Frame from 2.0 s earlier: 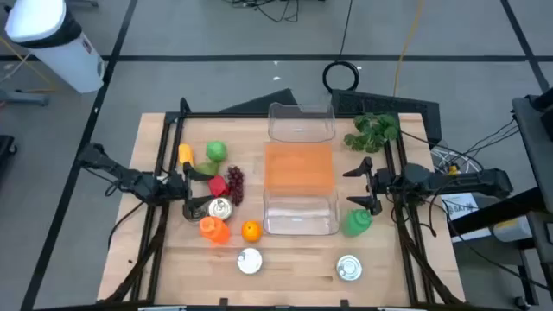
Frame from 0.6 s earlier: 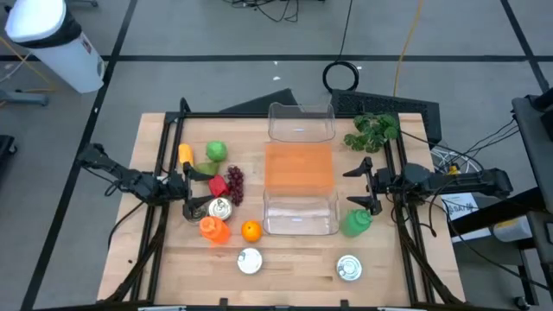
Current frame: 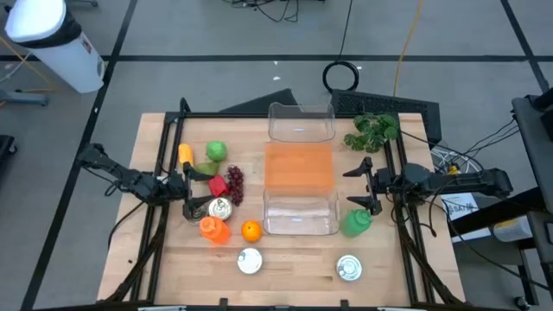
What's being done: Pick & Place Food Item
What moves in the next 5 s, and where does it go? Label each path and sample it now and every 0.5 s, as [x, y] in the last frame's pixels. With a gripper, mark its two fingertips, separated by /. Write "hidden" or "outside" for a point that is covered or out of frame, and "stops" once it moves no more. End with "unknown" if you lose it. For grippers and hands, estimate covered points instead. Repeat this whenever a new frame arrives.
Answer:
green bottle: [356, 223] [356, 223] [356, 223] [356, 223] [356, 223] [357, 224] [361, 227] [364, 229] stops
leafy green vegetable: [372, 132] [372, 132] [372, 132] [372, 132] [372, 132] [370, 133] [364, 135] stops
robot's right gripper: [344, 200]/[341, 179] [344, 200]/[341, 179] [344, 199]/[341, 179] [353, 191]/[347, 172] [349, 178]/[346, 164] [356, 198]/[346, 176] [356, 210]/[356, 187] [364, 216]/[366, 195] [370, 223]/[372, 203] [370, 235]/[372, 215] [369, 236]/[372, 219]

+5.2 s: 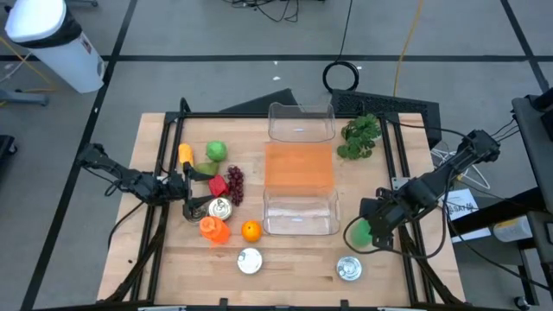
green bottle: [365, 231] [361, 221] [355, 138] [332, 97] [313, 106] [322, 115] stops
robot's right gripper: [370, 233]/[372, 221] [372, 217]/[372, 205] [368, 149]/[374, 136] [331, 109]/[340, 98] [317, 107]/[324, 99] [319, 116]/[326, 108] [320, 118]/[330, 103] [346, 101]/[361, 87] [347, 129]/[361, 118] [331, 142]/[337, 130] [323, 173]/[324, 156]

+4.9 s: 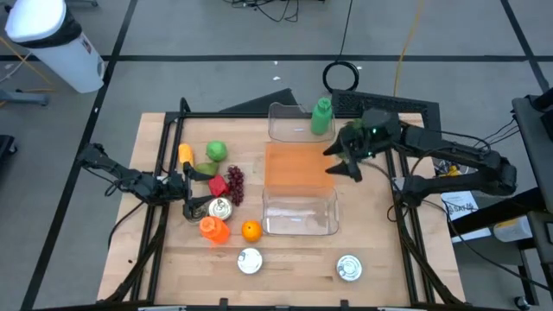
leafy green vegetable: [358, 137] [358, 137] [357, 137] [356, 136] [353, 133] [351, 131] stops
robot's right gripper: [324, 171]/[323, 155] [325, 211]/[317, 194] [348, 156]/[361, 143] [356, 140]/[369, 133] [364, 136]/[368, 134] [362, 125]/[362, 125] [358, 124]/[361, 123] [348, 130]/[363, 121] [352, 124]/[360, 121] [354, 119]/[354, 119] [369, 125]/[369, 125]

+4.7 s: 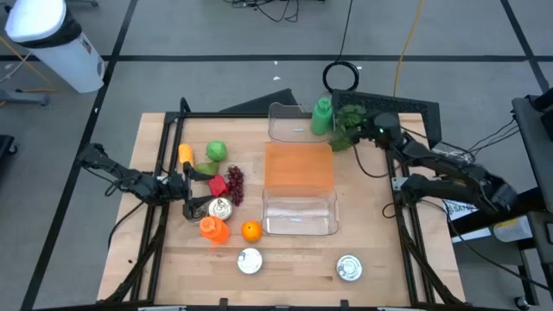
robot's right gripper: [361, 118]/[361, 118] [369, 125]/[369, 125] [365, 124]/[373, 123] [369, 115]/[385, 110] [340, 138]/[348, 124] [344, 229]/[339, 211] [354, 258]/[356, 242] [353, 257]/[355, 241] [353, 257]/[356, 241] [359, 251]/[363, 235] [355, 259]/[359, 244]

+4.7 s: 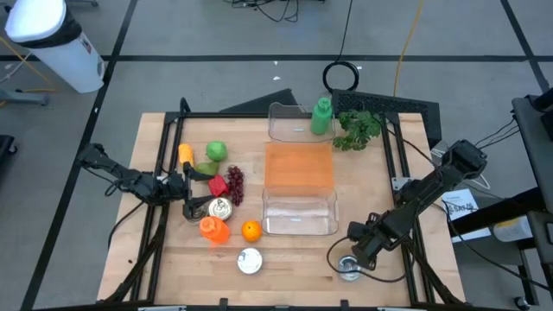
short silver tin can: [348, 268] [352, 259] [356, 250] [358, 244] hidden [347, 216] [343, 217] [346, 220] [340, 236] [336, 247] [335, 249]
robot's right gripper: [363, 254]/[367, 239] [356, 256]/[361, 241] [359, 236]/[366, 222] [363, 227]/[371, 214] [365, 220]/[374, 208] [359, 238]/[362, 225] [357, 229]/[359, 218] [341, 241]/[341, 230] [349, 252]/[348, 241] [349, 245]/[349, 234] [337, 260]/[330, 244]

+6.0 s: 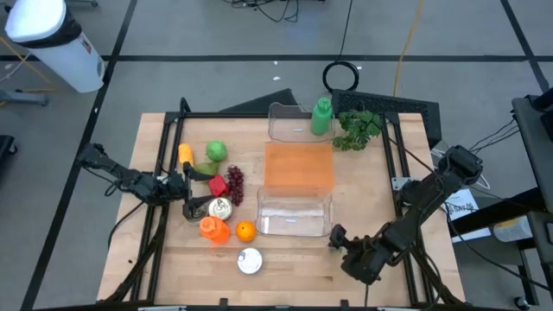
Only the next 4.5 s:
short silver tin can: [336, 244] [340, 239] [343, 238] [339, 204] [321, 171] [301, 163] [299, 167] [299, 164] stops
robot's right gripper: [342, 258]/[330, 246] [345, 248]/[332, 239] [345, 244]/[337, 237] [342, 233]/[341, 224] [317, 163]/[321, 157] [295, 165]/[298, 160] [293, 170]/[298, 163] [297, 163]/[304, 154] [302, 160]/[309, 152] [318, 185]/[321, 176]

